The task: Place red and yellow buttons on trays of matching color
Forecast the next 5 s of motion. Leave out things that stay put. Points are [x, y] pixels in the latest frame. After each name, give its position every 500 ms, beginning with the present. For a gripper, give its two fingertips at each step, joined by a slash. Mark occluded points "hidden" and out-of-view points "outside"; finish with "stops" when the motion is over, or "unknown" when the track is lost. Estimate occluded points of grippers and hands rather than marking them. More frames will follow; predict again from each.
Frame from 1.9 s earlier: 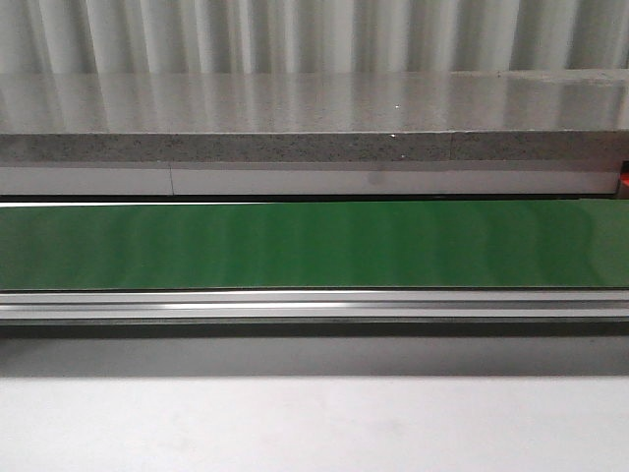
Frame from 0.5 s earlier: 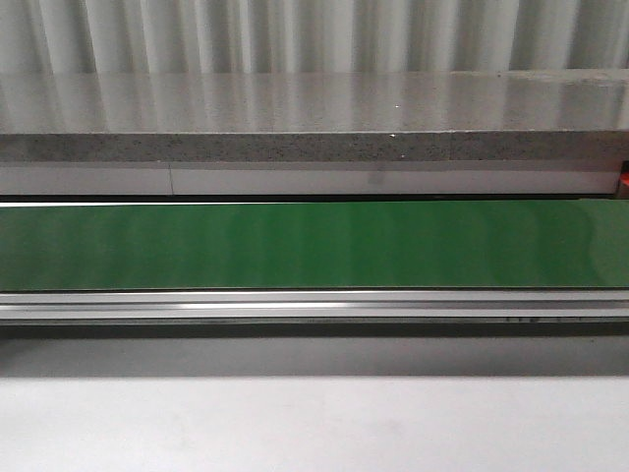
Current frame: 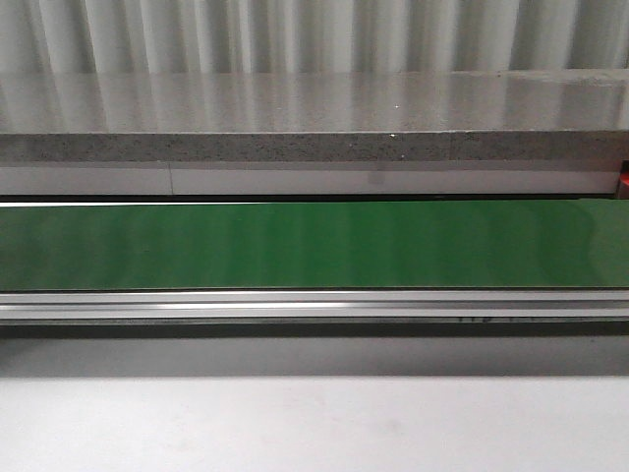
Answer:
yellow push button: hidden hidden hidden hidden [9, 211] [45, 210] [81, 209] [120, 207] [159, 207] [200, 207] [241, 207]

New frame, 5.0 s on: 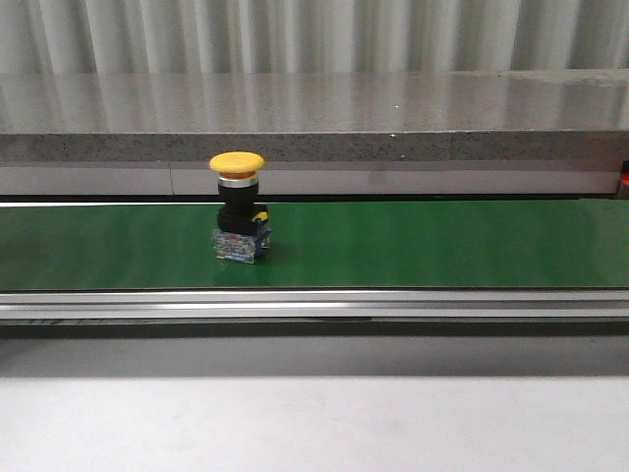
yellow push button: [241, 207] [280, 206] [320, 206] [360, 206] [401, 206] [441, 206] [483, 205] [516, 205] hidden hidden hidden
red push button: hidden hidden hidden [6, 207] [39, 205] [71, 204] [110, 203] [149, 203] [189, 202] [229, 202] [269, 202]

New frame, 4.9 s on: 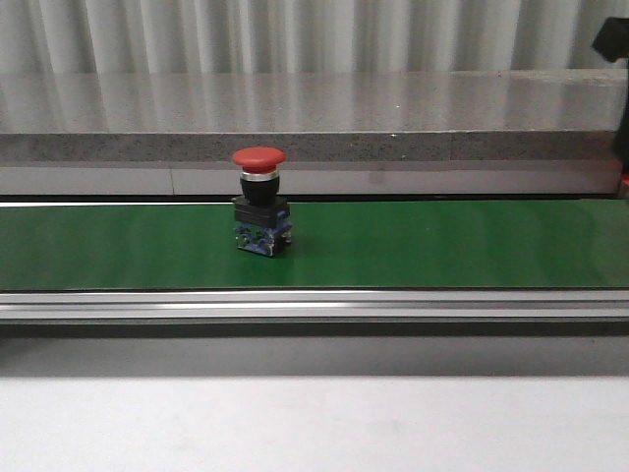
red push button: [261, 202] [300, 201] [338, 201] [376, 201] [416, 200] [457, 200] [502, 199] [545, 198] [578, 187] hidden hidden
black gripper: [623, 161]/[627, 155] outside outside outside outside outside [602, 171]/[627, 165] [566, 191]/[621, 180] [560, 192]/[613, 182] outside outside

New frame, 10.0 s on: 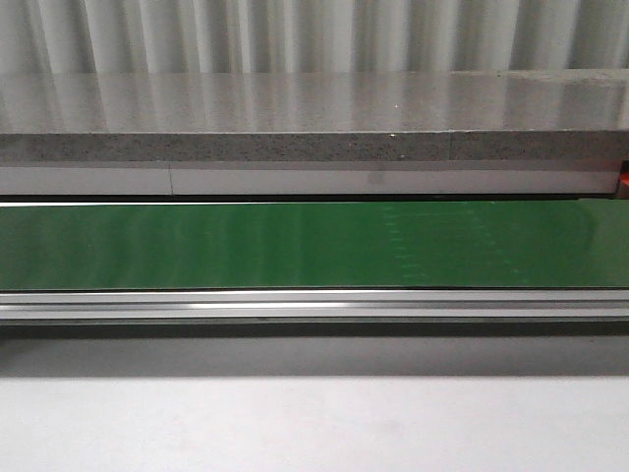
yellow push button: hidden hidden hidden hidden hidden hidden hidden hidden [19, 202] [53, 202] [91, 201]

